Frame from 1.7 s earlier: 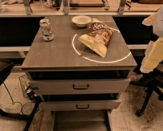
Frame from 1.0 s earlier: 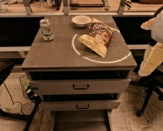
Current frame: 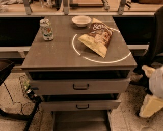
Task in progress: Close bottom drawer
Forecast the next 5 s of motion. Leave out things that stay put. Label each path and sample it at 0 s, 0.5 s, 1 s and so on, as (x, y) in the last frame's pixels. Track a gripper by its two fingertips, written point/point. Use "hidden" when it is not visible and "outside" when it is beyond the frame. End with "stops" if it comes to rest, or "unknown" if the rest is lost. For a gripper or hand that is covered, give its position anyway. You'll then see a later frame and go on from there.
robot gripper: (142, 67)/(142, 115) (140, 89)/(142, 127) (139, 96)/(142, 130) (132, 104)/(135, 130) outside outside outside outside outside outside outside

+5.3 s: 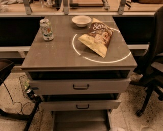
gray drawer with black handle: (82, 124) (82, 124) (82, 124) (82, 124) (82, 124) (82, 124) (82, 124) (82, 124) (82, 124) (82, 122) (82, 120)

